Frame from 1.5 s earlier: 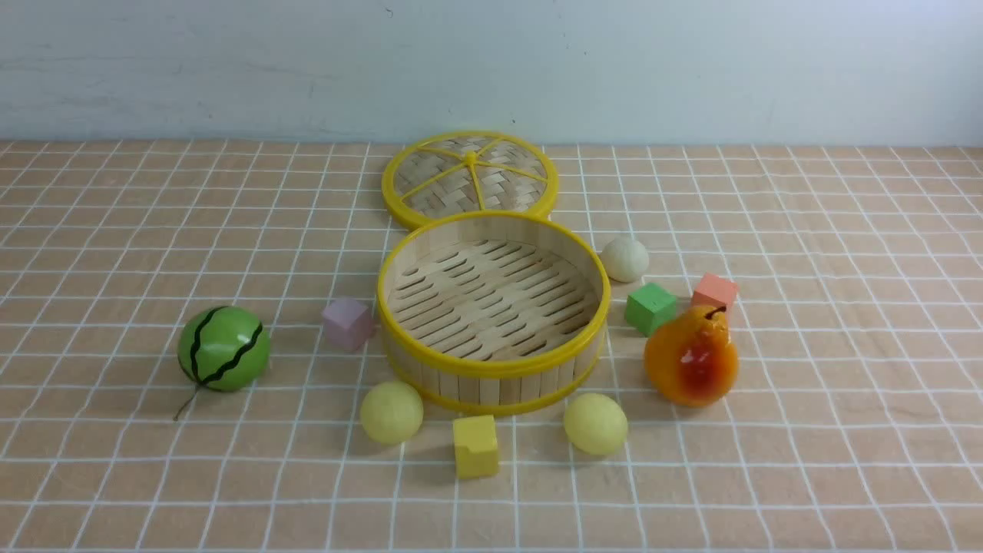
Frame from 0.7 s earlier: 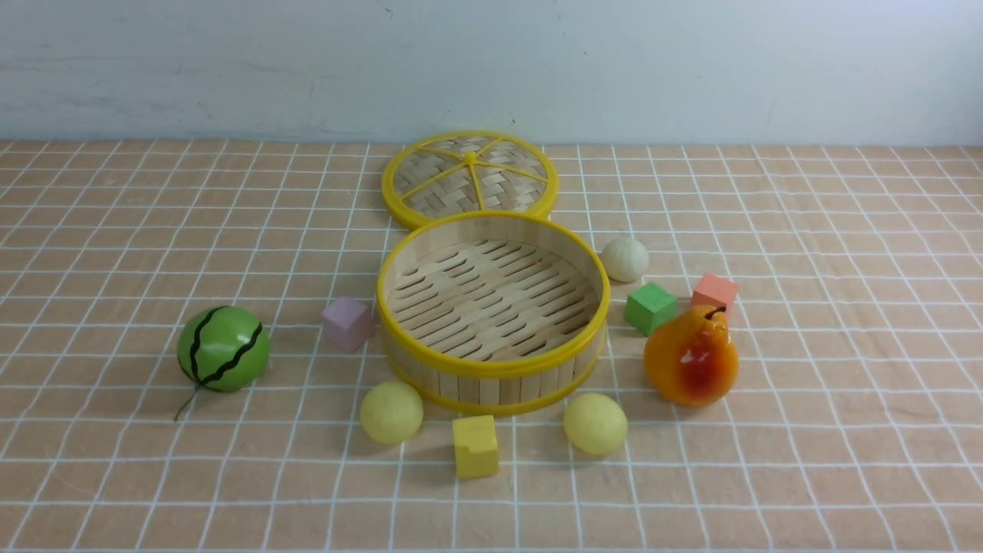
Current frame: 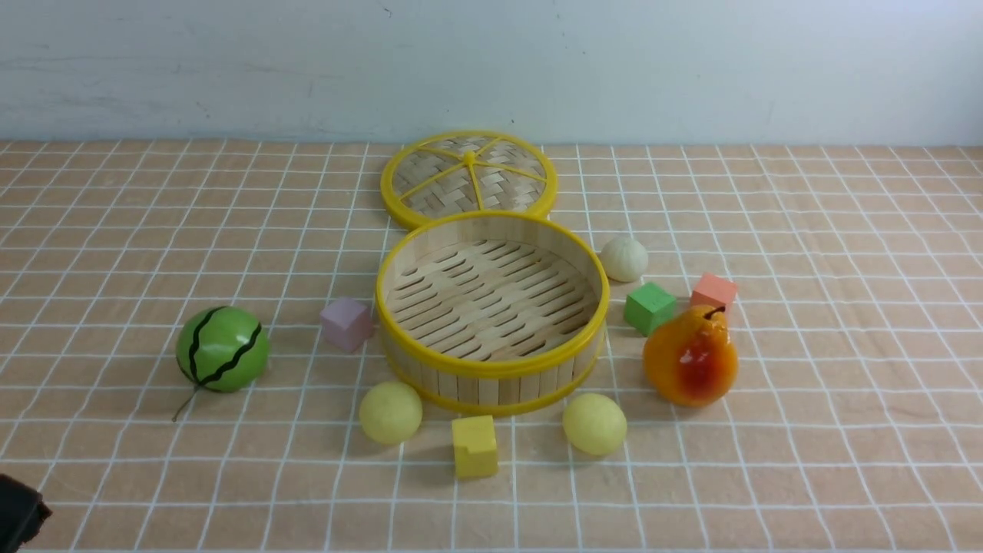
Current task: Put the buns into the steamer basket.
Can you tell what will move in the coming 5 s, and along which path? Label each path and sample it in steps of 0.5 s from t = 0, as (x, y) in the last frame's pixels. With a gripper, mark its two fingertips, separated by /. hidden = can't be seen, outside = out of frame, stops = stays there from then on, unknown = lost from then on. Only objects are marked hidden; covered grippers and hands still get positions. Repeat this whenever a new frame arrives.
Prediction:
yellow bun: (392, 413) (392, 413) (392, 413) (392, 413) (391, 414) (391, 396) (399, 314) (429, 318) (441, 320) stops
robot's left gripper: (12, 505)/(15, 494) (154, 499)/(154, 499) (346, 417)/(346, 417) (376, 396)/(404, 403) (383, 398)/(409, 406) (382, 402)/(382, 402) (410, 274)/(410, 274) (438, 302)/(453, 308) (394, 189)/(410, 191) (247, 355)/(247, 355) (156, 496)/(156, 496)

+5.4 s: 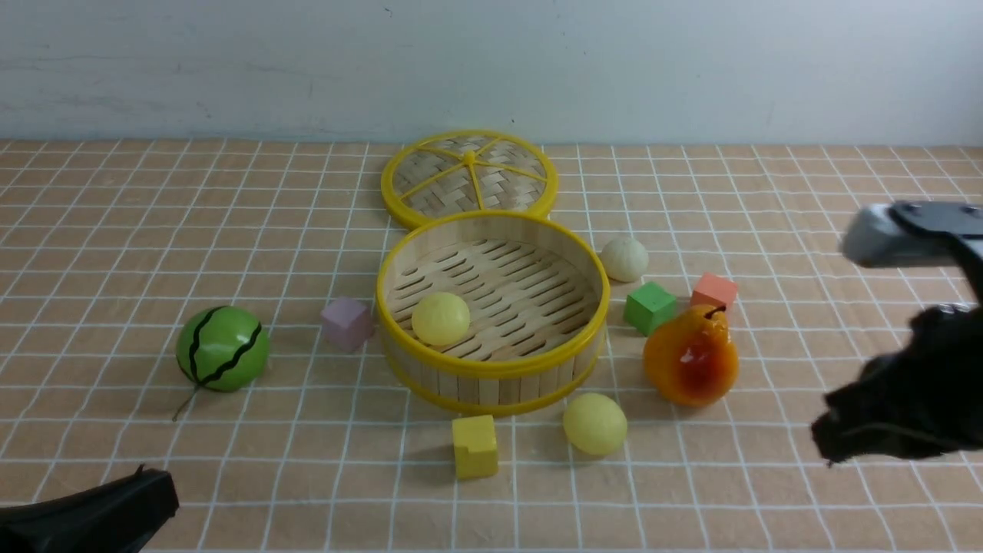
yellow bun: (594, 424) (594, 424) (594, 424) (594, 427) (561, 332) (541, 323) stops
robot's left gripper: (163, 490)/(163, 490) (163, 490)/(163, 490) (164, 491)/(164, 491) (164, 491)/(164, 491) (163, 491)/(165, 491) (163, 491)/(165, 491) (160, 483)/(163, 484) (155, 470)/(159, 472) (160, 482)/(164, 484) (161, 486)/(166, 488) (164, 494)/(168, 497)
robot's right gripper: (827, 444)/(829, 444) (594, 419)/(611, 412) (578, 401)/(611, 388) (582, 415)/(602, 407) (573, 321)/(575, 321) (530, 315)/(546, 308) (633, 220)/(678, 207) (628, 232)/(664, 228) (616, 242)/(649, 238) (608, 233)/(640, 231) (617, 243)/(630, 242)

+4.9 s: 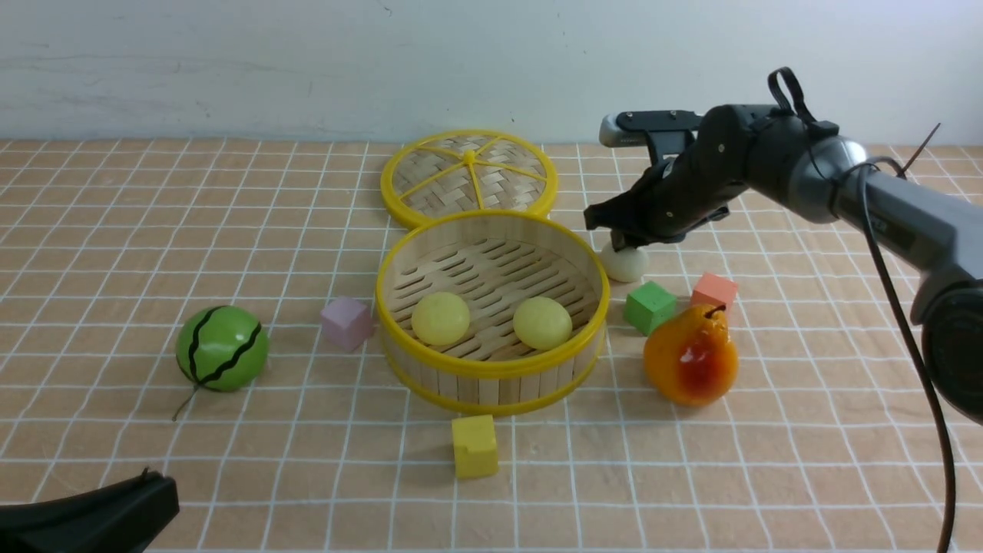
white bun: (624, 258) (634, 255) (541, 226) (498, 278) stops
robot's left gripper: (163, 493)/(168, 496) (164, 495)/(168, 497) (163, 494)/(169, 497) (162, 494)/(170, 498) (161, 493)/(171, 499) (160, 493)/(172, 499) (159, 492)/(173, 500) (158, 492)/(175, 501) (159, 493)/(176, 502) (155, 486)/(174, 496) outside
robot's right gripper: (615, 241)/(630, 239) (632, 233)/(633, 232) (541, 196)/(543, 196) (483, 245)/(512, 238) (661, 173)/(671, 170) (899, 338)/(899, 338) outside outside stops

